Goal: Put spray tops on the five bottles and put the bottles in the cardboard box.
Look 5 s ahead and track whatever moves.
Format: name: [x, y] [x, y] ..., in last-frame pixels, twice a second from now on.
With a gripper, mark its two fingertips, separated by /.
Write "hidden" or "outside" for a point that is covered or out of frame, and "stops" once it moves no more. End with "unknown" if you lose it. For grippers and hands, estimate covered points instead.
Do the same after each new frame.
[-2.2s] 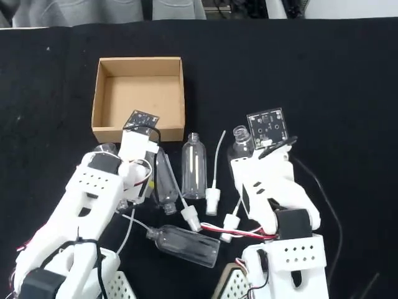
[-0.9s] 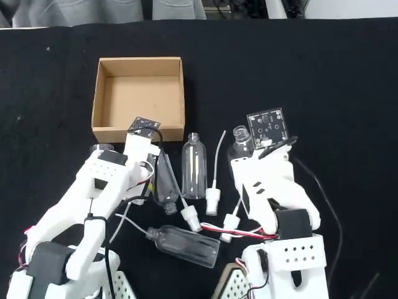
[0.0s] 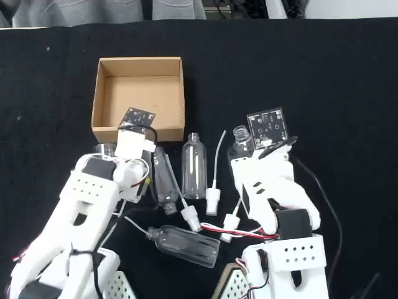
clear plastic bottle: [243, 157] [243, 157] [239, 159] [234, 159] [234, 159] [231, 160] [223, 157] [216, 155] [209, 154] [197, 157] [193, 158]
white spray top with tube: [128, 191] [129, 180] [131, 161] [126, 149] [123, 135] [118, 120] [111, 110] [102, 102] [92, 101] [89, 101] [93, 103]
left gripper: [123, 187]/[136, 190] [124, 171]/[137, 173] [125, 158]/[140, 159] [120, 147]/[137, 149] [116, 133]/[135, 133] [111, 118]/[132, 116] [104, 108]/[126, 104] [95, 100]/[117, 95] [87, 99]/[105, 93] [85, 99]/[100, 92] [89, 101]/[104, 94]
right gripper: [230, 159]/[256, 154] [230, 159]/[256, 154] [225, 160]/[251, 154] [219, 159]/[246, 153] [219, 159]/[246, 153] [215, 159]/[243, 153] [207, 157]/[234, 148] [200, 154]/[227, 145] [192, 154]/[218, 142] [178, 155]/[204, 139] [173, 156]/[197, 138]

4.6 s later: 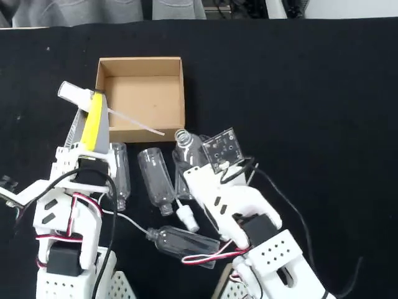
white spray top with tube: [89, 102] [94, 103] [99, 105] [101, 105] [98, 103] [110, 107] [135, 116] [147, 121] [158, 130] [166, 138] [168, 140]
left gripper: [85, 99]/[99, 92] [90, 101]/[105, 94] [96, 103]/[110, 96] [97, 103]/[112, 96] [95, 102]/[109, 95] [105, 106]/[121, 99] [128, 115]/[146, 108] [140, 120]/[159, 114] [149, 128]/[169, 124] [153, 132]/[174, 127] [150, 128]/[173, 124]
right gripper: [175, 156]/[201, 138] [172, 156]/[197, 138] [169, 157]/[192, 137] [167, 158]/[190, 136] stops

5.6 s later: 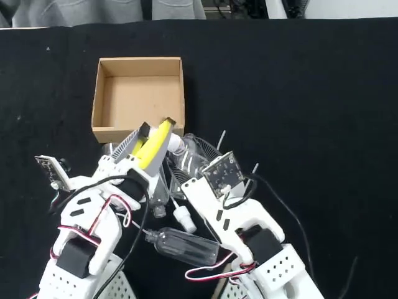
clear plastic bottle: [194, 161] [192, 162] [191, 163] [198, 154] [197, 153] [193, 161] [192, 167] [193, 167] [194, 170] [196, 172] [202, 170]
white spray top with tube: [172, 142] [172, 145] [172, 146] [179, 135] [182, 131] [179, 139] [179, 148] [179, 151] [182, 154] [188, 158] [197, 158]
clear plastic bottle: [153, 182] [153, 182] [153, 182] [153, 182] [153, 182] [153, 182] [149, 182] hidden hidden [142, 183] [142, 183]
left gripper: [146, 124]/[170, 120] [156, 126]/[181, 125] [159, 125]/[183, 125] [127, 113]/[142, 108] [132, 117]/[148, 113] [140, 120]/[156, 118] [158, 126]/[174, 127] [168, 132]/[184, 134] [172, 136]/[187, 139] [167, 136]/[183, 139] [135, 124]/[150, 123]
right gripper: [167, 158]/[189, 135] [167, 161]/[189, 138] [167, 163]/[190, 140] [176, 153]/[203, 134] [176, 150]/[205, 132] [172, 157]/[200, 140] [170, 164]/[197, 146] [171, 165]/[197, 147] [173, 169]/[198, 152] [177, 172]/[202, 156] [185, 168]/[212, 153]

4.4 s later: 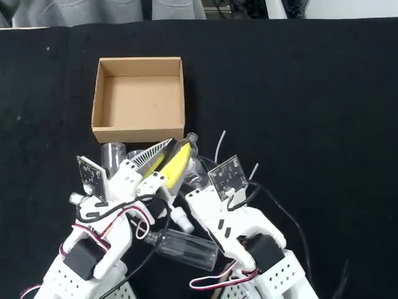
clear plastic bottle: [195, 173] [201, 171] [204, 169] [204, 169] [204, 168] [207, 161] [211, 152] [207, 135] [198, 112] [183, 90] [165, 68]
white spray top with tube: [185, 158] [197, 158] [200, 156] [200, 156] [200, 155] [204, 150] [210, 143] [204, 125] [191, 98] [174, 73] [156, 50]
white spray top with tube: [214, 188] [218, 189] [222, 189] stops
left gripper: [173, 139]/[189, 142] [143, 125]/[158, 125] [102, 119]/[118, 115] [85, 132]/[100, 125] [76, 139]/[91, 131] [75, 142]/[90, 133] stops
right gripper: [175, 173]/[200, 157] [185, 168]/[211, 153] [188, 166]/[215, 151] [188, 166]/[215, 151] [188, 164]/[215, 149] [189, 158]/[219, 142] [192, 149]/[224, 131] [187, 131]/[219, 114] [176, 109]/[208, 93] [163, 88]/[192, 75] [147, 68]/[175, 59]

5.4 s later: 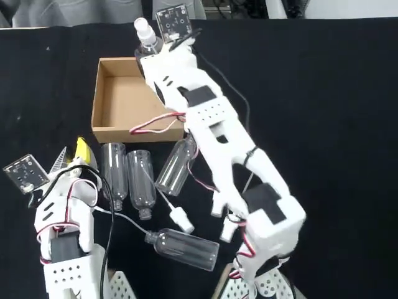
clear plastic bottle: [151, 52] [132, 56] [113, 61] [113, 63] [113, 64] stops
white spray top with tube: [146, 34] [126, 38] [106, 42] [107, 45] [109, 48] stops
right gripper: [136, 52]/[162, 44] [117, 57]/[143, 48] [98, 61]/[124, 52] [99, 64]/[124, 56] [99, 67]/[124, 60] [100, 69]/[127, 62] [101, 71]/[130, 64] [102, 73]/[132, 67] [106, 79]/[136, 71] [111, 85]/[139, 75] [118, 87]/[143, 77]

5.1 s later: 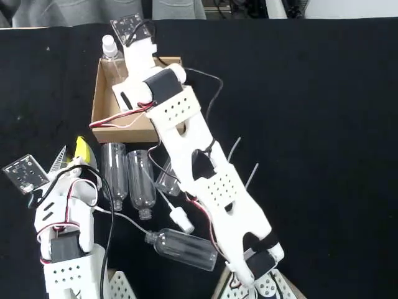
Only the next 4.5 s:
right gripper: [119, 88]/[144, 77] [120, 88]/[145, 78] [124, 97]/[149, 86] [131, 111]/[157, 101] [140, 122]/[165, 115] [150, 132]/[175, 129] [165, 142]/[189, 144] [171, 146]/[194, 153] [173, 150]/[195, 159] [177, 149]/[198, 158]

